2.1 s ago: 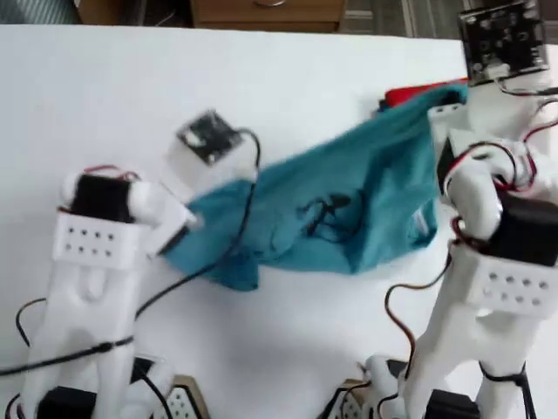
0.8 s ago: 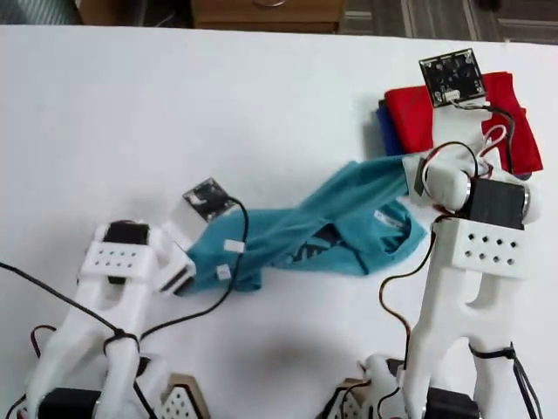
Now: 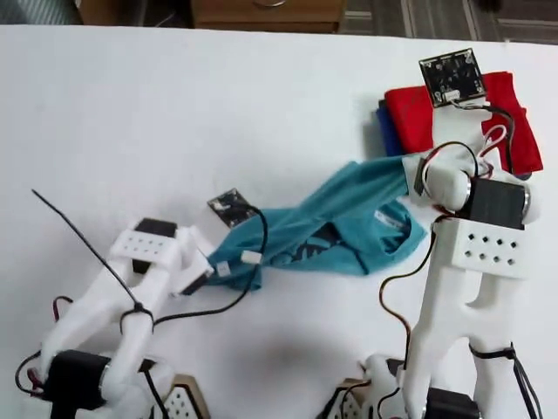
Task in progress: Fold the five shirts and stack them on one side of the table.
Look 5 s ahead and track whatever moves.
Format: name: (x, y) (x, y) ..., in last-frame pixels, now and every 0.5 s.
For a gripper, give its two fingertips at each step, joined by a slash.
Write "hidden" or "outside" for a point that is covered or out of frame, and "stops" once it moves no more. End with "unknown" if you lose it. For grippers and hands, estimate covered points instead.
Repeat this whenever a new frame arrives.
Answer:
teal printed T-shirt: (316, 227) (315, 226) (315, 226) (314, 226) (313, 226) (312, 229) (311, 232) (308, 233) (308, 232) (312, 228) (314, 201)
left gripper: (194, 258)/(206, 272) (197, 249)/(203, 256) (200, 250)/(209, 264) (197, 250)/(205, 260) (195, 250)/(201, 257) (200, 262)/(205, 270) (208, 279)/(212, 287) (215, 295)/(219, 303) (208, 291)/(212, 299) (210, 268)/(214, 275) (153, 171)/(160, 177)
right gripper: (423, 162)/(432, 161) (423, 162)/(432, 161) (423, 162)/(432, 161) (423, 162)/(432, 161) (423, 162)/(432, 161) (423, 162)/(432, 161) (423, 162)/(432, 161) (423, 162)/(432, 161) (423, 162)/(432, 161) (423, 162)/(432, 161) (427, 81)/(438, 79)

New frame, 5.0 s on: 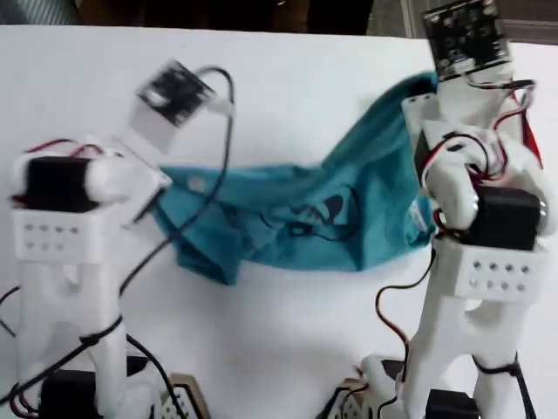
teal printed T-shirt: (314, 201) (305, 168) (327, 182) (340, 209) (319, 262) (300, 219) (281, 186) (271, 191) (274, 203) stops
left gripper: (153, 171)/(160, 177) (78, 146)/(87, 155) (70, 148)/(79, 156) (59, 161)/(70, 172) (61, 191)/(74, 211) (137, 133)/(145, 139) (142, 85)/(149, 90) (135, 98)/(142, 103) (148, 117)/(154, 122) (150, 128)/(156, 133) (149, 128)/(155, 133)
right gripper: (427, 81)/(438, 79) (474, 42)/(487, 40) (518, 54)/(526, 55) (553, 101)/(556, 104) (533, 211)/(538, 214) (437, 55)/(448, 53) (384, 46)/(392, 44) (343, 61)/(352, 58) (333, 80)/(341, 76) (334, 81)/(342, 77) (334, 85)/(341, 81)

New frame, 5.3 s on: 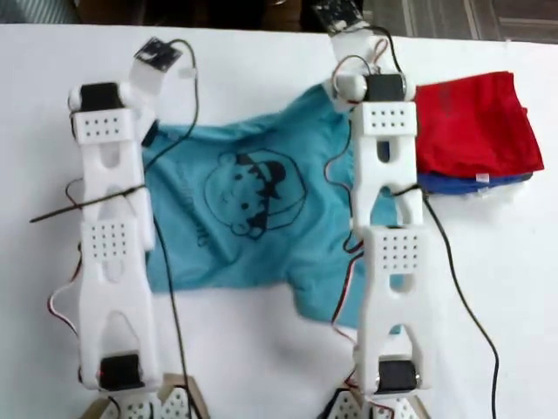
teal printed T-shirt: (275, 207) (276, 204) (288, 218) (288, 231) (288, 243) (289, 245) (284, 246) (278, 246) (274, 244) (269, 241) (267, 239)
left gripper: (148, 127)/(154, 133) (139, 106)/(146, 111) (137, 161)/(144, 167) (148, 207)/(154, 212) (156, 244)/(162, 250) (155, 248)/(161, 255) (134, 233)/(148, 253) (125, 209)/(141, 233) (131, 189)/(146, 204) (120, 178)/(133, 189) (110, 176)/(124, 191)
right gripper: (333, 87)/(341, 84) (364, 90)/(373, 86) (383, 87)/(391, 85) (384, 186)/(392, 182) (386, 272)/(394, 267) (386, 294)/(394, 289) (390, 282)/(404, 274) (383, 246)/(400, 237) (367, 208)/(383, 199) (356, 188)/(372, 179) (353, 177)/(372, 168)

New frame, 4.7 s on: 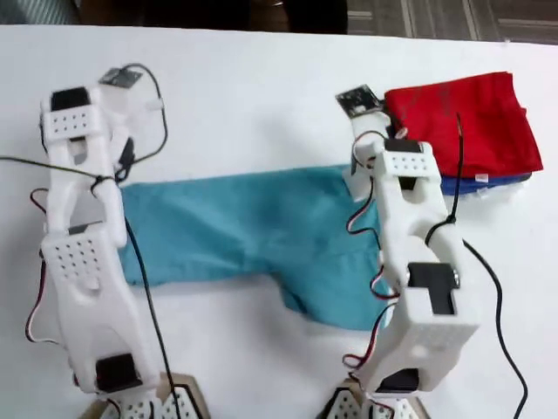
left gripper: (112, 175)/(123, 187) (109, 176)/(125, 194) (133, 254)/(149, 271) (132, 255)/(147, 272) (131, 246)/(144, 263) (133, 246)/(146, 262) (137, 247)/(150, 263) (138, 246)/(152, 262) (135, 244)/(148, 260) (121, 244)/(134, 260) (123, 245)/(136, 262)
right gripper: (353, 185)/(370, 176) (352, 172)/(373, 162) (352, 220)/(372, 209) (344, 259)/(363, 249) (371, 256)/(386, 250) (373, 250)/(388, 244) (338, 258)/(357, 248) (345, 259)/(360, 250) (352, 257)/(362, 251) (357, 257)/(367, 252) (354, 263)/(366, 256)

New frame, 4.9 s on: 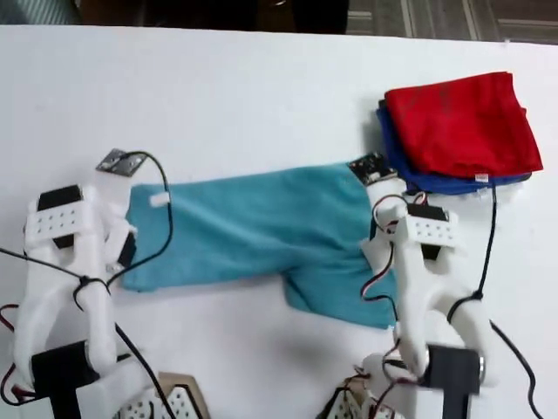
teal printed T-shirt: (272, 237) (273, 237) (273, 237) (273, 237) (273, 239) (271, 241) (270, 247) (270, 247) (269, 247) (266, 241) (258, 230)
left gripper: (117, 245)/(130, 262) (148, 245)/(162, 262) (152, 253)/(166, 270) (152, 254)/(166, 271) (153, 261)/(165, 275) (153, 262)/(165, 276) (153, 262)/(165, 276) (153, 262)/(165, 276) (153, 262)/(165, 276) (157, 266)/(166, 277) (157, 270)/(163, 278)
right gripper: (364, 251)/(376, 246) (312, 309)/(328, 295) (321, 328)/(334, 311) (336, 333)/(348, 315) (334, 324)/(346, 306) (335, 312)/(346, 294) (334, 323)/(344, 305) (316, 334)/(324, 319) (317, 315)/(323, 306) (319, 283)/(324, 275) (322, 230)/(327, 222)

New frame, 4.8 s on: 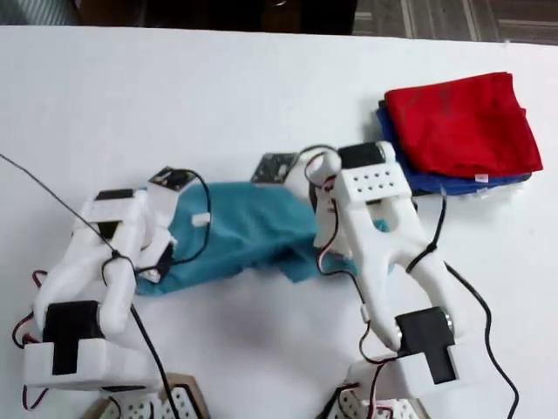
right gripper: (324, 247)/(330, 239) (318, 205)/(323, 197) (336, 174)/(350, 160) (337, 220)/(351, 205) (308, 227)/(322, 214) (289, 192)/(303, 181) (332, 211)/(345, 199) (375, 229)/(387, 216) (309, 240)/(320, 226) (249, 247)/(261, 234) (241, 253)/(252, 239)

